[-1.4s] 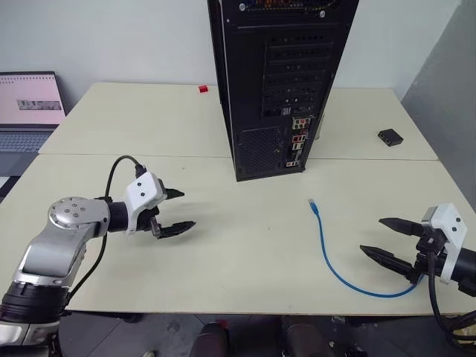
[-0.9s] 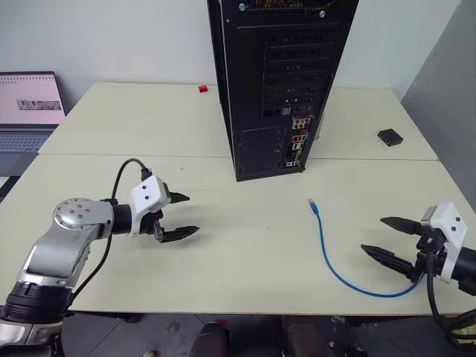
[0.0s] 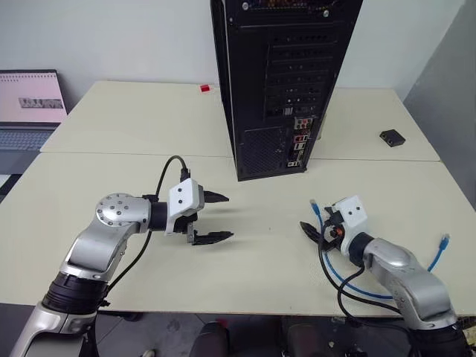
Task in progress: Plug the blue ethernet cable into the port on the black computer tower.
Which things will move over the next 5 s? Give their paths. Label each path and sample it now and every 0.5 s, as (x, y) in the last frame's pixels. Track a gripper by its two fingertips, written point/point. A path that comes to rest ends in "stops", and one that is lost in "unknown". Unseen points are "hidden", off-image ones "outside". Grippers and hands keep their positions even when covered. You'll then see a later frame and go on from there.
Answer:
blue ethernet cable: (361, 291) (361, 291) (361, 294) (356, 293) (349, 287) (347, 287) (347, 287) (349, 283) (350, 278) (351, 273) (351, 273)
left gripper: (229, 199)/(234, 234) (231, 200)/(236, 234) (237, 202)/(240, 236) (247, 210)/(247, 239) (256, 222)/(255, 239) (260, 229)/(258, 238) (265, 225)/(263, 233) (270, 216)/(267, 225) (270, 210)/(266, 220) (270, 204)/(265, 215) (270, 203)/(265, 215)
right gripper: (300, 222)/(325, 208) (304, 213)/(321, 206) (292, 219)/(299, 215) (272, 230)/(275, 225) (260, 234)/(262, 226) (258, 235)/(259, 227) (273, 242)/(278, 216) (272, 234)/(279, 210) (269, 224)/(274, 208) (267, 215)/(269, 207) (265, 215)/(269, 205)

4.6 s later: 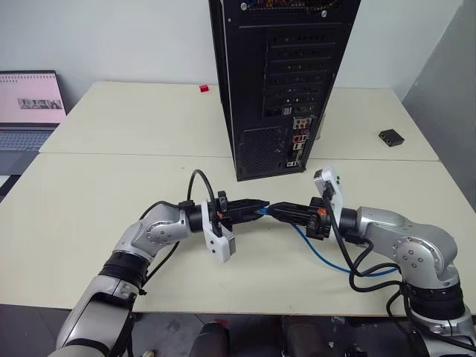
blue ethernet cable: (351, 272) (352, 273) (352, 273) (352, 273) (352, 273) (355, 263) (356, 244) (354, 240) (351, 238) (347, 235) (343, 232)
left gripper: (270, 202)/(265, 214) (270, 203)/(265, 215) (271, 203)/(266, 215) (270, 204)/(266, 216) (264, 200)/(265, 217) (246, 182)/(258, 205) (252, 177)/(271, 194) (249, 175)/(271, 189) stops
right gripper: (266, 213)/(268, 207) (264, 216)/(270, 205) (263, 217)/(270, 206) (265, 216)/(270, 209) (269, 212)/(274, 206) (287, 184)/(291, 179) (298, 153)/(302, 149) (297, 148)/(301, 144) (296, 145)/(300, 141) (294, 143)/(298, 139) (290, 142)/(295, 138)

